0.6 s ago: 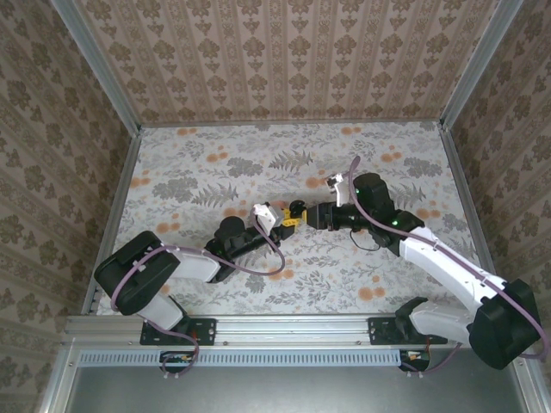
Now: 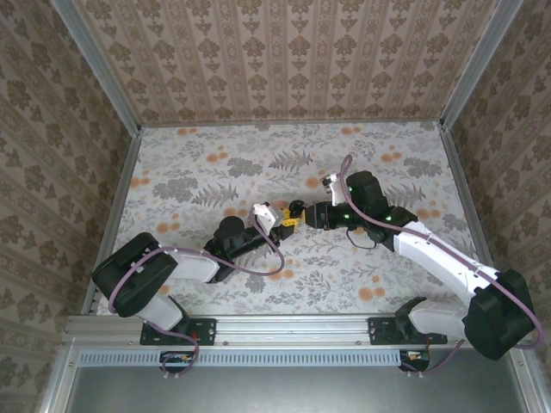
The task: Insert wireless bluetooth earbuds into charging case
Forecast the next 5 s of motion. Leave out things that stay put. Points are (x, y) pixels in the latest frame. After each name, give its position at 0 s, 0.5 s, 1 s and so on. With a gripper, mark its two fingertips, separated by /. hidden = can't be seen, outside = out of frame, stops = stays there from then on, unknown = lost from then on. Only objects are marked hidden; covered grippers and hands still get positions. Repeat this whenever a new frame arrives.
black round charging case: (297, 208) (296, 209) (296, 209) (298, 213) (302, 220) (305, 227) (306, 229) stops
black wireless earbud: (300, 210) (300, 210) (300, 211) (301, 215) (305, 224) (307, 230) (308, 232) (308, 232) hidden hidden hidden
robot's left gripper: (298, 215)/(300, 219) (298, 216)/(300, 220) (297, 217)/(299, 221) (297, 218)/(299, 222) (302, 228)/(304, 232) (304, 234)/(305, 238) stops
robot's right gripper: (302, 214)/(309, 213) (303, 212)/(310, 211) (303, 212)/(309, 211) (305, 210)/(312, 208) (316, 217)/(326, 206) (314, 239)/(323, 213) (311, 247)/(315, 221) (309, 246)/(309, 223) (316, 248)/(317, 225) (314, 242)/(315, 224) (311, 239)/(311, 226)

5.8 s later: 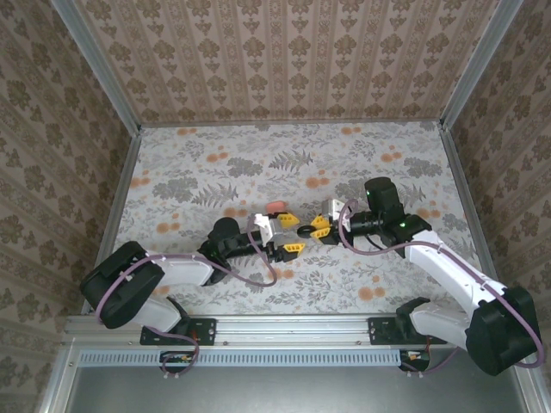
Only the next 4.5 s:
black round charging case: (306, 231) (305, 221) (299, 210) (297, 207) (299, 207) (302, 207) stops
robot's left gripper: (301, 224)/(306, 245) (273, 214)/(291, 235) (215, 212)/(244, 215) (203, 219)/(233, 220) (200, 221)/(230, 221) (198, 221)/(228, 221) (182, 216)/(213, 211) (159, 204)/(192, 197) (166, 201)/(196, 199) (160, 194)/(190, 191)
robot's right gripper: (311, 233)/(312, 226) (310, 222)/(311, 217) (301, 207)/(304, 204) (299, 202)/(301, 200) (300, 205)/(305, 202) (303, 204)/(310, 200) (309, 197)/(321, 189) (349, 195)/(378, 186) (363, 197)/(394, 192) (368, 190)/(398, 188)

